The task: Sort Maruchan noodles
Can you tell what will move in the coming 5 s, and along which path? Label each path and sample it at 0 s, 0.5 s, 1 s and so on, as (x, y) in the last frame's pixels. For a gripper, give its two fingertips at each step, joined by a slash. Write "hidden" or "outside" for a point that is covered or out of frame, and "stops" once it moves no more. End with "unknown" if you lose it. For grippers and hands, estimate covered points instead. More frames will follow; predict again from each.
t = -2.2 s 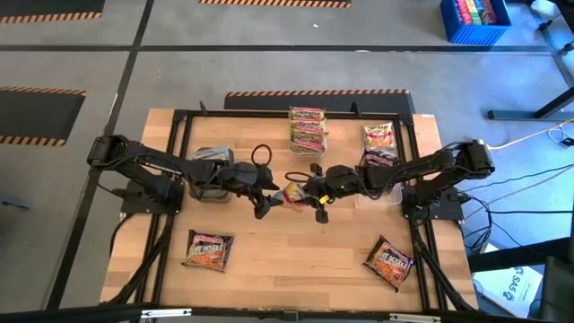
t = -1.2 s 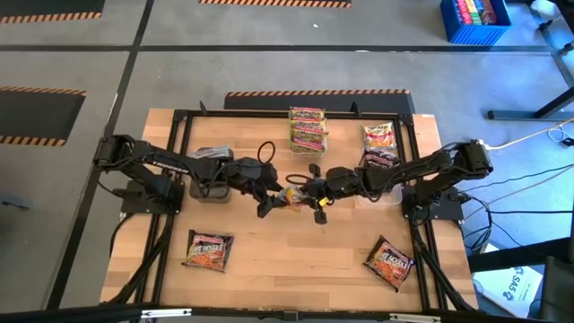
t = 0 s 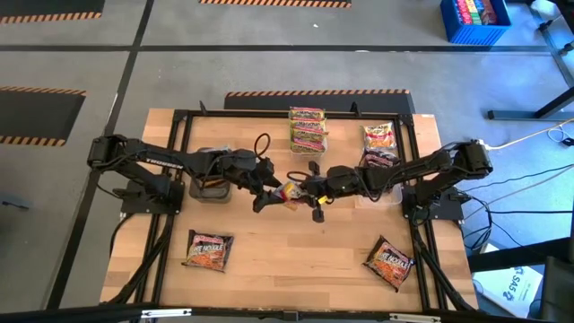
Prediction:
yellow Maruchan noodle packet: (291, 195) (290, 193) (289, 192) (287, 192) (284, 192) (283, 193) (285, 193) (288, 193) (292, 185) (292, 182) (292, 180)
robot's left gripper: (284, 188)/(285, 201) (284, 184)/(287, 197) (284, 181)/(287, 196) (281, 187)/(283, 204) (284, 190)/(286, 209) (284, 193)/(286, 205) (284, 194)/(285, 204) (285, 195)/(285, 205) (294, 186)/(293, 197) (296, 181)/(295, 193) (295, 181)/(295, 192)
robot's right gripper: (290, 197)/(290, 191) (289, 197)/(289, 191) (289, 195)/(289, 189) (289, 195)/(289, 190) (283, 197)/(283, 191) (282, 197)/(282, 191) (282, 201)/(282, 187) (305, 203)/(304, 187) (304, 202)/(303, 186) (295, 199)/(293, 182) (293, 191)/(293, 183)

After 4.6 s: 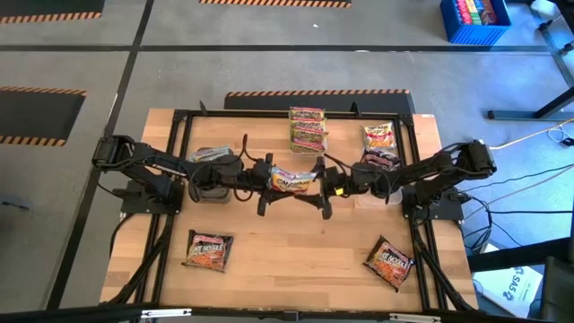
yellow Maruchan noodle packet: (292, 182) (292, 179) (290, 186) (284, 192) (281, 193) (281, 192) (281, 191) (277, 188) (252, 178) (224, 174) (213, 177)
robot's left gripper: (296, 181)/(295, 193) (295, 180)/(295, 191) (279, 185)/(277, 198) (274, 169)/(273, 184) (282, 177)/(281, 193) (282, 184)/(283, 200) (281, 187)/(283, 198) (281, 188)/(281, 195) (258, 177)/(260, 184) (219, 167)/(221, 174) (216, 175)/(218, 182)
robot's right gripper: (294, 198)/(293, 182) (293, 191)/(293, 183) (294, 193)/(294, 186) (290, 201)/(290, 194) (287, 201)/(287, 194) (287, 200)/(287, 193) (287, 200)/(288, 192) (287, 201)/(288, 188) (302, 198)/(303, 181) stops

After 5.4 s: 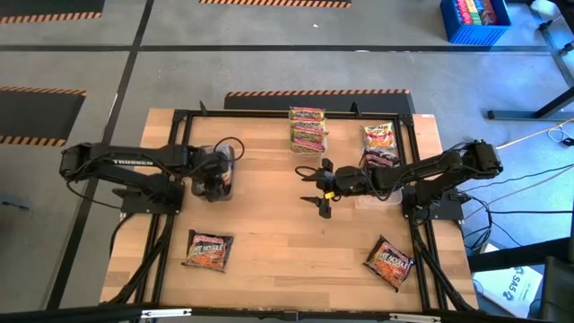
yellow Maruchan noodle packet: (379, 136) (379, 136) (379, 136) (379, 136) (379, 136) hidden (379, 136) (379, 136) (379, 136) (379, 136) (368, 142)
robot's left gripper: (217, 177)/(219, 183) (216, 175)/(220, 184) (214, 163)/(219, 174) (216, 155)/(222, 166) (244, 159)/(249, 170) (250, 166)/(254, 178) stops
robot's right gripper: (300, 197)/(302, 181) (300, 198)/(302, 182) (300, 201)/(301, 185) (300, 201)/(300, 185) (300, 201)/(301, 186) (321, 158)/(329, 144) (355, 127)/(368, 120) (370, 132)/(378, 129) (379, 133)/(379, 133) (380, 131)/(380, 131) (365, 136)/(365, 136)

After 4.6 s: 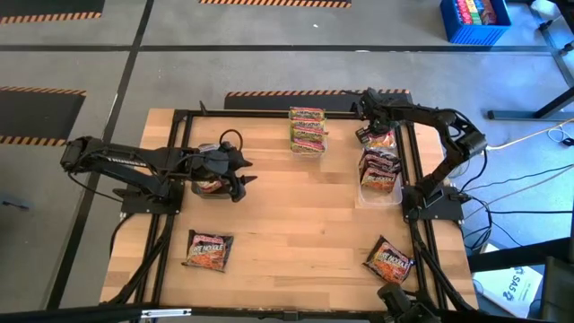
yellow Maruchan noodle packet: (379, 136) (365, 143) (348, 157) (332, 179) (321, 190) (311, 191) (307, 192) (303, 194) (298, 195) stops
robot's left gripper: (253, 165)/(257, 177) (253, 168)/(257, 180) (253, 168)/(257, 180) (253, 168)/(257, 180) (261, 177)/(264, 189) (279, 194)/(283, 205) (294, 202)/(298, 213) (284, 195)/(289, 205) (283, 196)/(285, 207) (285, 182)/(288, 192) (289, 176)/(293, 185)
robot's right gripper: (377, 133)/(377, 133) (361, 139)/(361, 139) (343, 151)/(343, 151) (330, 177)/(330, 177) (308, 194)/(308, 194) (298, 183)/(298, 183) (322, 172)/(322, 172) (317, 186)/(317, 186) (315, 196)/(315, 196) (307, 203)/(307, 203) (301, 208)/(303, 200)

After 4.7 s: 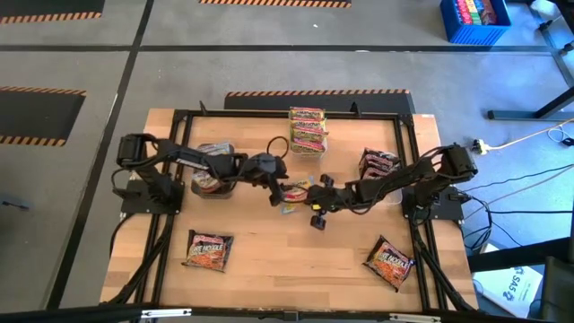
yellow Maruchan noodle packet: (297, 195) (295, 198) (293, 202) (293, 202) (293, 206) (292, 207) (291, 208) (289, 210) (287, 211) (267, 199) (241, 183)
robot's left gripper: (288, 179)/(292, 189) (290, 171)/(294, 180) (291, 173)/(295, 182) (290, 185)/(293, 192) (290, 197)/(291, 204) (290, 197)/(292, 202) (291, 201)/(291, 204) (292, 201)/(292, 201) (291, 201)/(291, 201) (270, 194)/(270, 194) (240, 177)/(240, 177)
robot's right gripper: (304, 203)/(305, 202) (300, 214)/(302, 202) (298, 222)/(299, 209) (298, 223)/(299, 209) (298, 223)/(298, 210) (297, 221)/(297, 208) (295, 220)/(296, 206) (303, 216)/(304, 202) (320, 206)/(322, 192) stops

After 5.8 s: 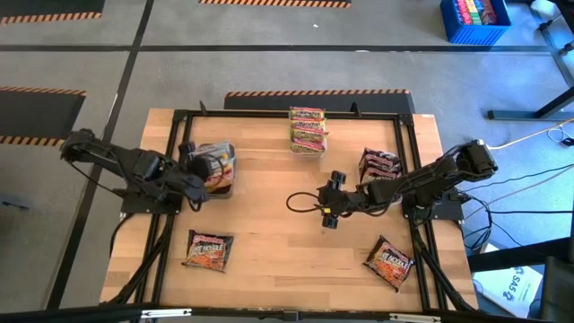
yellow Maruchan noodle packet: (218, 174) (217, 178) (216, 182) (214, 186) (210, 188) stops
black and orange noodle packet: (389, 263) (389, 263) (389, 263) (389, 263) (389, 263) (389, 263) (390, 263) (391, 266) (377, 254) (342, 224) (326, 218)
robot's left gripper: (214, 169)/(214, 169) (215, 174)/(215, 174) (216, 181)/(216, 181) (217, 183)/(217, 183) (215, 187)/(217, 193) (234, 185)/(237, 192) (269, 192)/(270, 200) (276, 198)/(276, 206) (276, 198)/(277, 206) (278, 198)/(279, 206) (299, 209)/(300, 217)
robot's right gripper: (314, 204)/(317, 191) (314, 204)/(317, 191) (314, 204)/(317, 191) (314, 205)/(317, 191) (314, 205)/(317, 191) (337, 227)/(338, 214) (371, 251)/(375, 239) (387, 260)/(392, 249) (375, 257)/(378, 249) (337, 218)/(342, 212) (327, 216)/(332, 204)

